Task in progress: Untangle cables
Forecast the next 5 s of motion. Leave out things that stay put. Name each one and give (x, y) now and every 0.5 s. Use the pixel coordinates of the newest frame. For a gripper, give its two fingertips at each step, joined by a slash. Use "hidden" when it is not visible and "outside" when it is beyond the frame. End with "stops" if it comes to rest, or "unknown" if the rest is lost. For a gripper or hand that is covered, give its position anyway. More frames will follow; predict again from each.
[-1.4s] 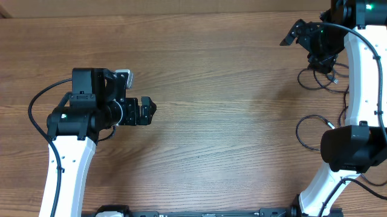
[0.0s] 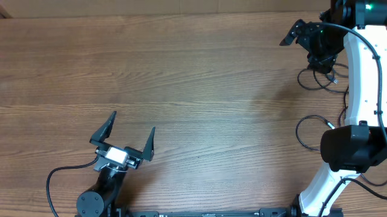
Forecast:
robot's left gripper: (117, 112)/(153, 126) (114, 125)/(146, 130) stops
robot's right gripper: (283, 45)/(309, 65) (283, 45)/(309, 65) (283, 45)/(309, 65) (283, 45)/(309, 65) (283, 45)/(309, 65) (295, 33)/(323, 52) (299, 6)/(336, 24) (295, 36)/(326, 51) (289, 72)/(316, 83) (293, 90)/(318, 95) (292, 101)/(316, 105)

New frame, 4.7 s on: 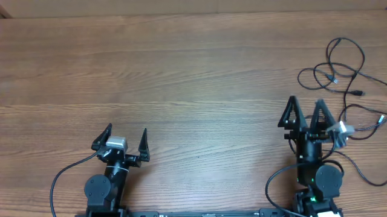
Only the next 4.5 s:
robot's right gripper: (294, 98)/(319, 101) (287, 107)/(311, 113) (285, 117)/(312, 122) (278, 121)/(312, 119) stops

